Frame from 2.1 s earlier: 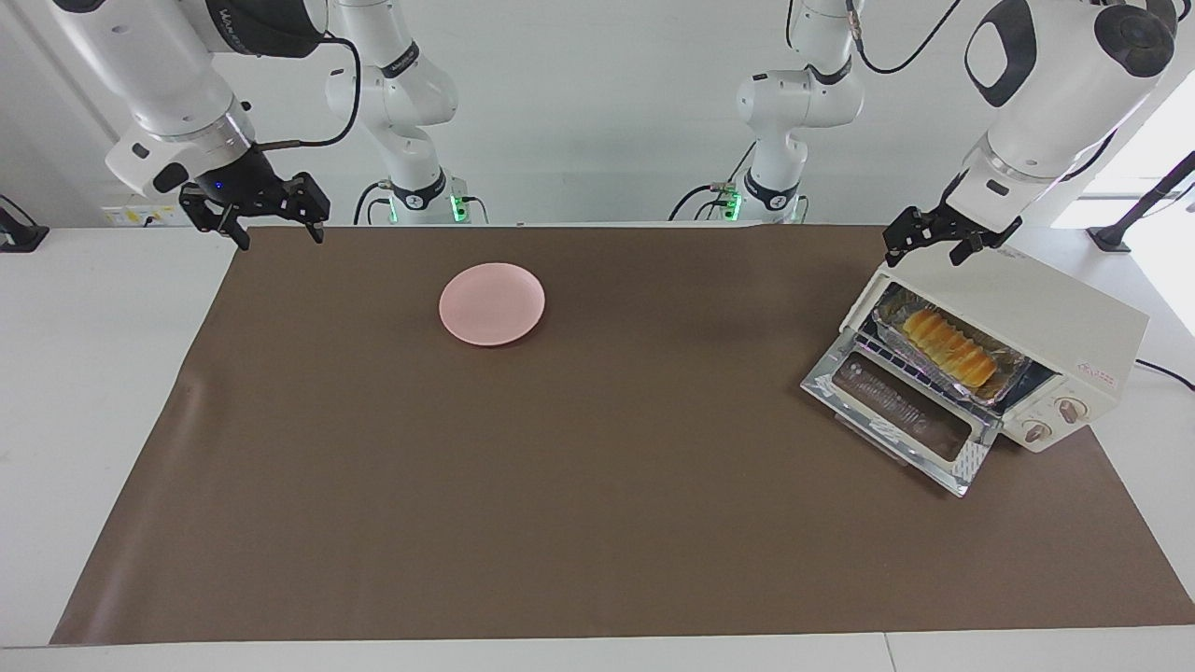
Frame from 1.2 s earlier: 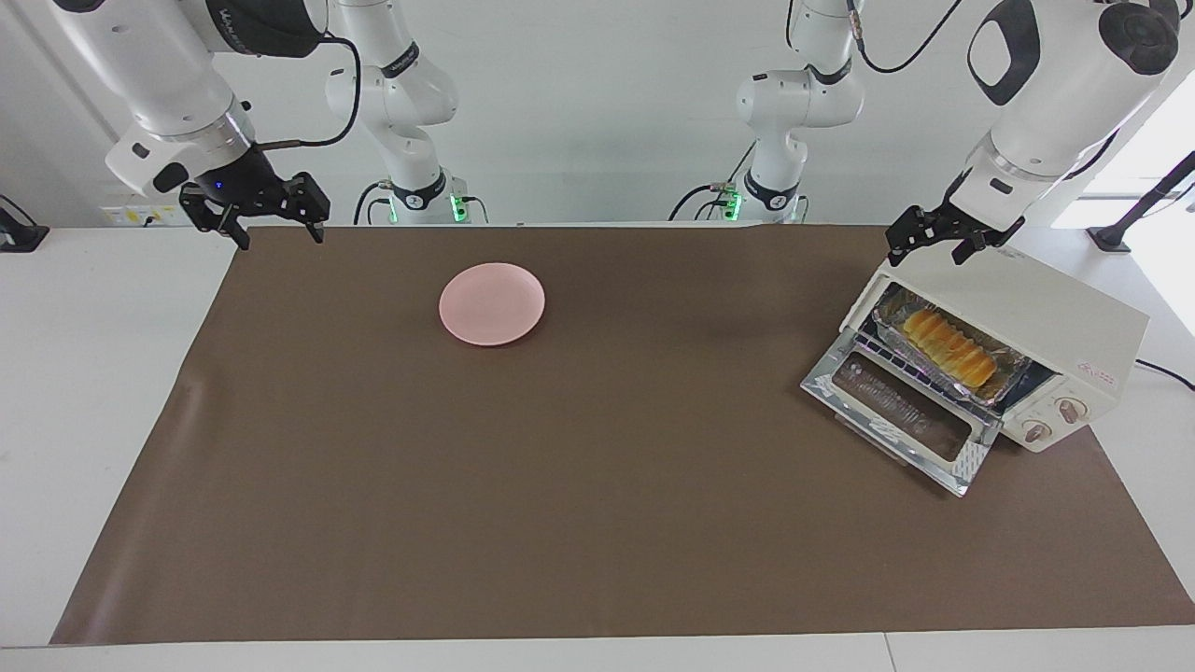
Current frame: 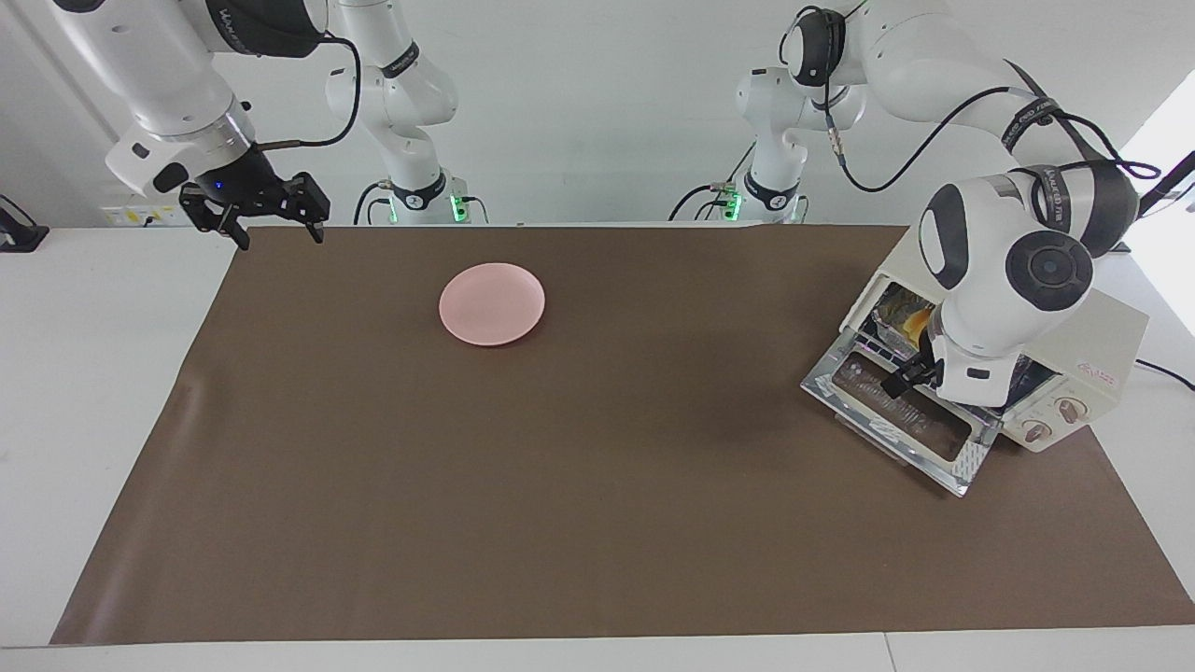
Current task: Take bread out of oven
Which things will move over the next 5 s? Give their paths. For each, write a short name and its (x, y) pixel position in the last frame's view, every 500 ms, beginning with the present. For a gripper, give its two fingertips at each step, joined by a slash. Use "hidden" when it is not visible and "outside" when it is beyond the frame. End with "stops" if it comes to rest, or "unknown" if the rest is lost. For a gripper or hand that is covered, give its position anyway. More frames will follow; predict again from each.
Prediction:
foil tray: (948, 347) (948, 347) (948, 347) (948, 348) (943, 362) (902, 399) (710, 383) (675, 381) stops
golden ridged bread: (948, 347) (948, 347) (948, 347) (948, 348) (941, 366) (899, 406) (703, 392) (671, 390) stops
robot's left gripper: (899, 389)/(947, 355) (894, 389)/(938, 355) (885, 382)/(926, 349) (881, 386)/(918, 355) (898, 372)/(900, 370) (848, 401)/(848, 400) (663, 377)/(664, 377) (631, 372)/(632, 372) (624, 382)/(659, 375) (827, 363)/(879, 338) (908, 271)/(965, 257)
robot's right gripper: (248, 243)/(317, 237) (248, 243)/(316, 237) (246, 243)/(315, 237) (245, 243)/(314, 237) (257, 244)/(326, 237) (271, 252)/(338, 246) (279, 258)/(346, 251) (279, 258)/(346, 251) (293, 270)/(359, 263) (391, 296)/(453, 292) (515, 329)/(571, 327)

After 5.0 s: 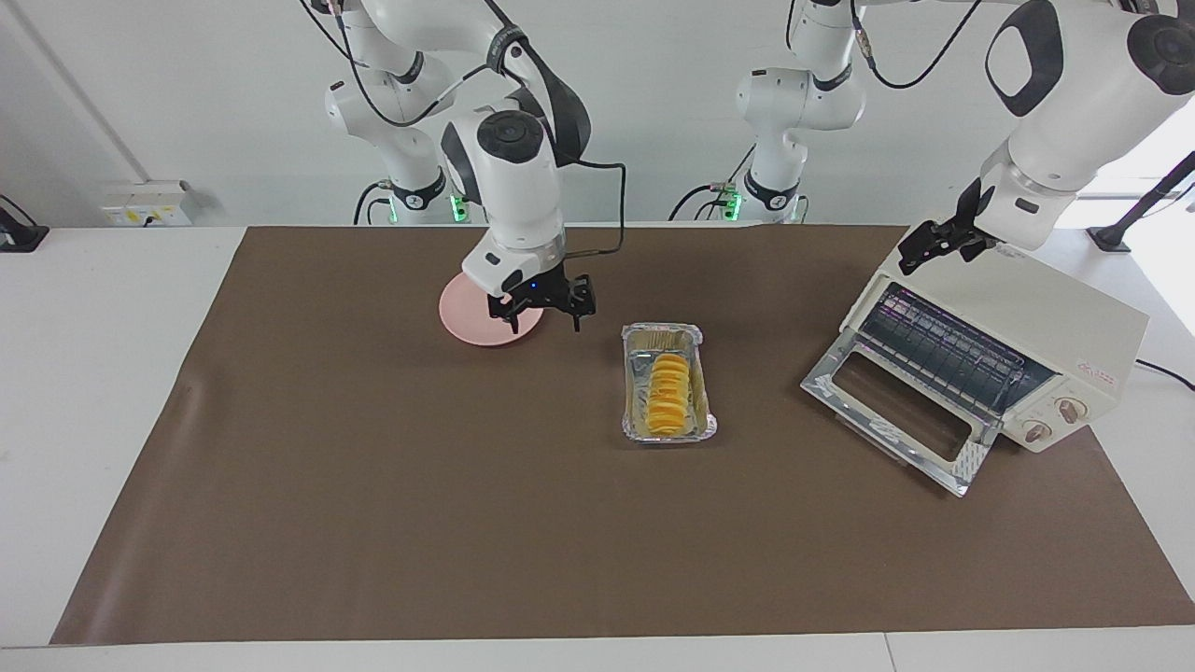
foil tray: (667, 383) (667, 383) (667, 383) (665, 383) (657, 385) (617, 394) (512, 415) (465, 433) (456, 438) stops
golden ridged bread: (667, 394) (667, 394) (667, 394) (665, 394) (656, 396) (615, 403) (515, 426) (471, 444) stops
robot's left gripper: (909, 269)/(966, 256) (902, 241)/(959, 233) (887, 251)/(944, 245) stops
robot's right gripper: (517, 330)/(573, 328) (587, 369)/(639, 371) (589, 385)/(640, 387) (607, 394)/(627, 395) (621, 393)/(622, 393) (579, 395)/(580, 395) (467, 421)/(468, 421) (421, 443)/(422, 443) (411, 447)/(427, 447) (392, 425)/(447, 425) (428, 430)/(483, 431)

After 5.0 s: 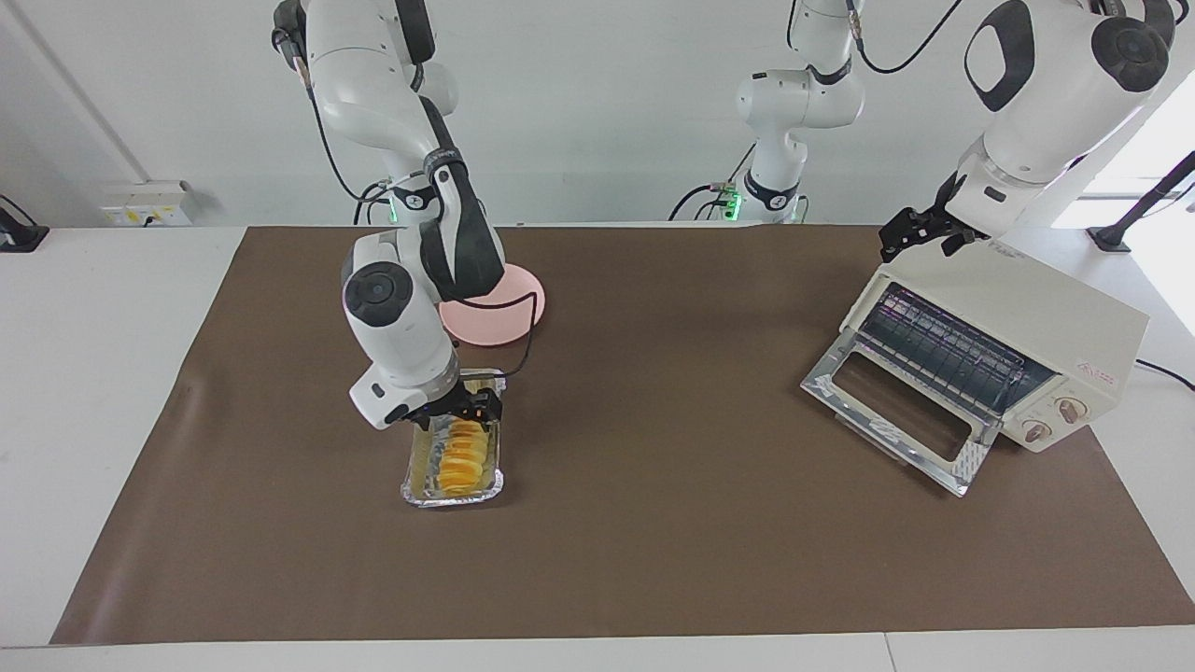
golden ridged bread: (463, 448) (463, 448) (463, 448) (459, 439) (451, 414) (450, 334) (486, 287) (491, 291) (496, 297) stops
robot's right gripper: (428, 427)/(484, 429) (431, 443)/(485, 445) (442, 445)/(486, 446) (456, 439)/(468, 440) (452, 418)/(460, 418) (447, 328)/(456, 328) (487, 281)/(495, 281) (491, 291)/(498, 291) (496, 294)/(502, 293) (485, 294)/(517, 292) (446, 288)/(502, 284)

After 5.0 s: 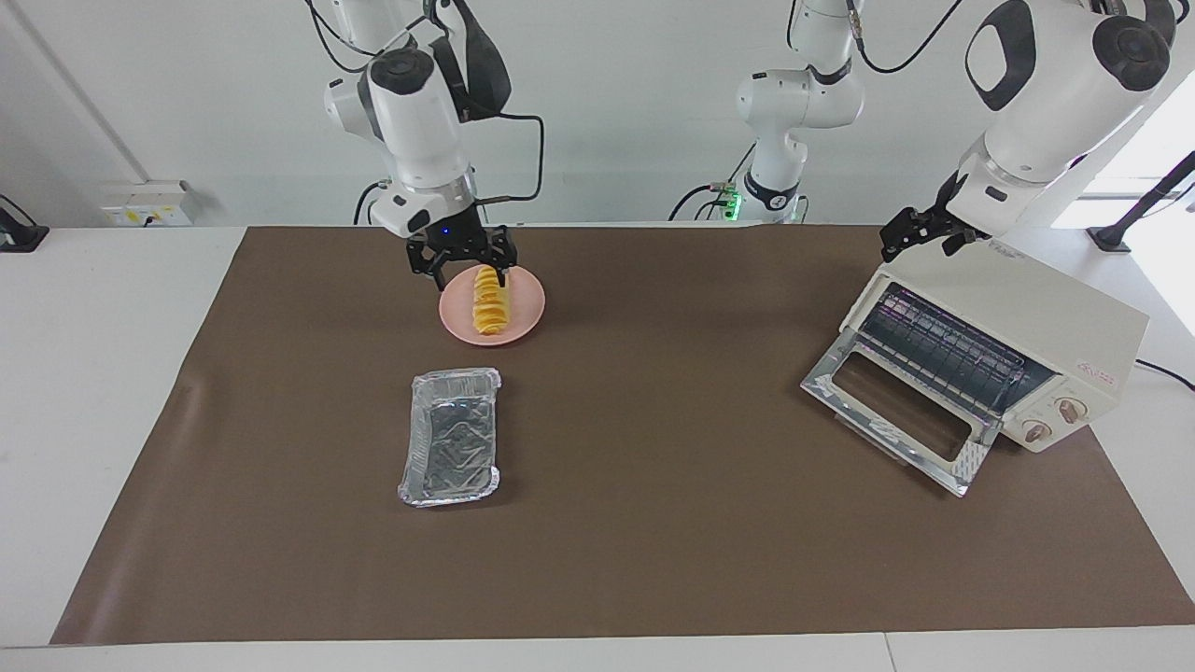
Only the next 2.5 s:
robot's right gripper: (443, 288)/(498, 284) (332, 241)/(398, 231) (251, 223)/(322, 216) (248, 233)/(319, 227) stops

